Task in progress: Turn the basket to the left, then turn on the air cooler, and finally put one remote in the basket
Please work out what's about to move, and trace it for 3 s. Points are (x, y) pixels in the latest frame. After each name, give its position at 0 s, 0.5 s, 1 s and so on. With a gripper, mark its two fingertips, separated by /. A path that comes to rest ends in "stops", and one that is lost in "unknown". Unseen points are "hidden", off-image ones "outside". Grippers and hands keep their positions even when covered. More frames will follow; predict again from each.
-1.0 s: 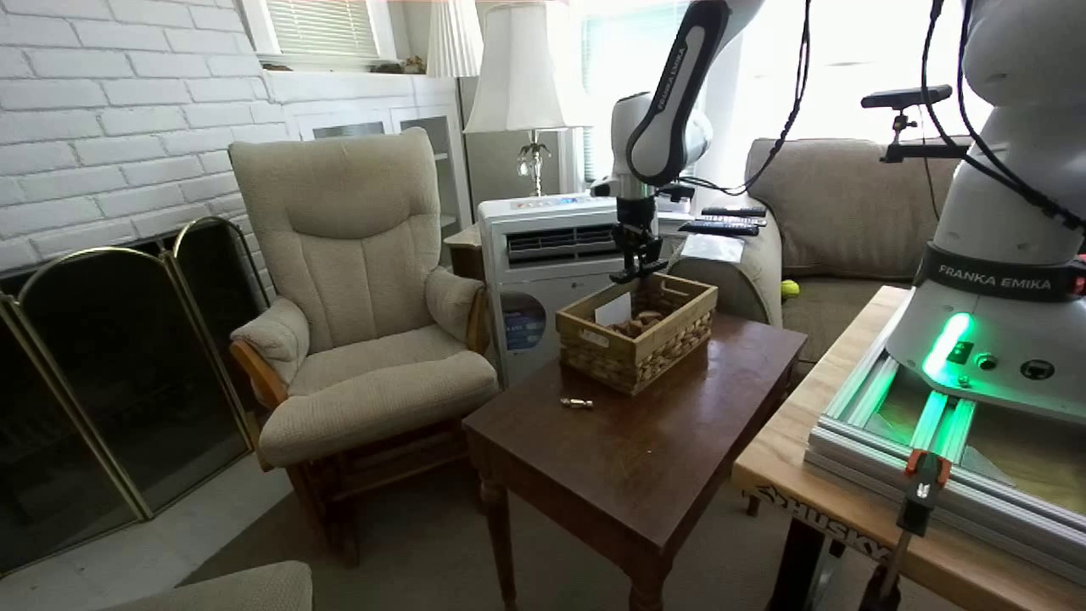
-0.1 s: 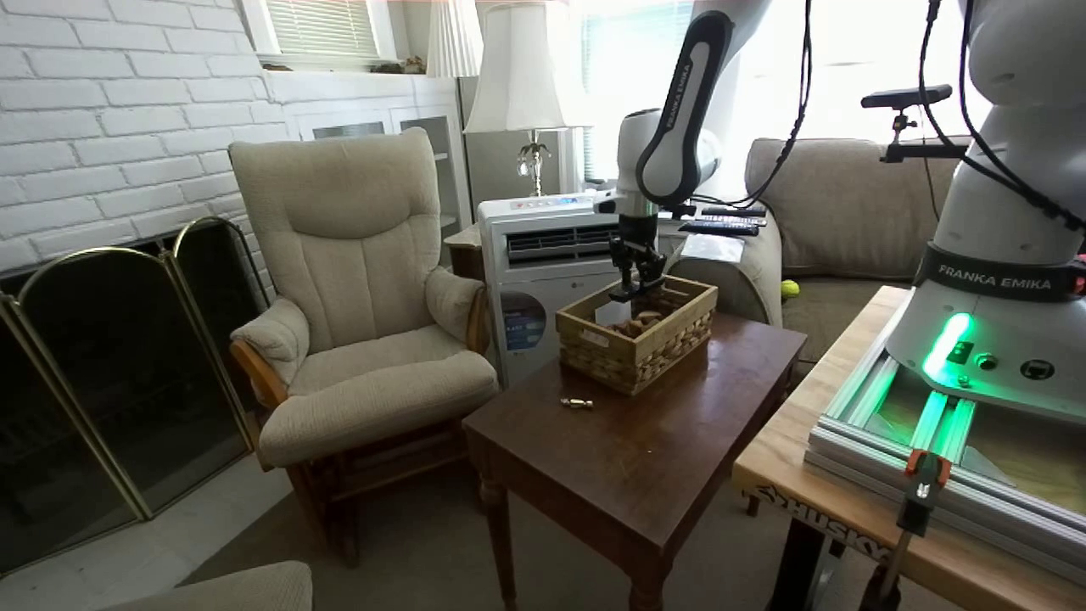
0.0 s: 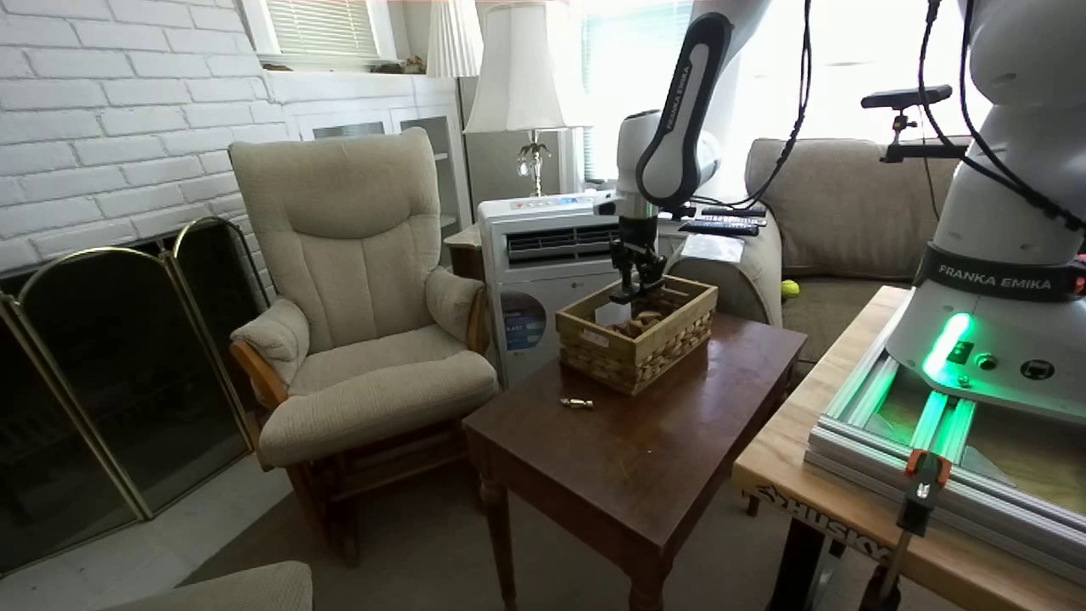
black remote control: (636, 292) (639, 303) (641, 321) stops
gripper: (627, 288)/(643, 296) (626, 293)/(647, 303) (619, 284)/(647, 298) (618, 256)/(634, 274) (627, 224)/(628, 242) (643, 208)/(631, 223) (643, 209)/(619, 220)

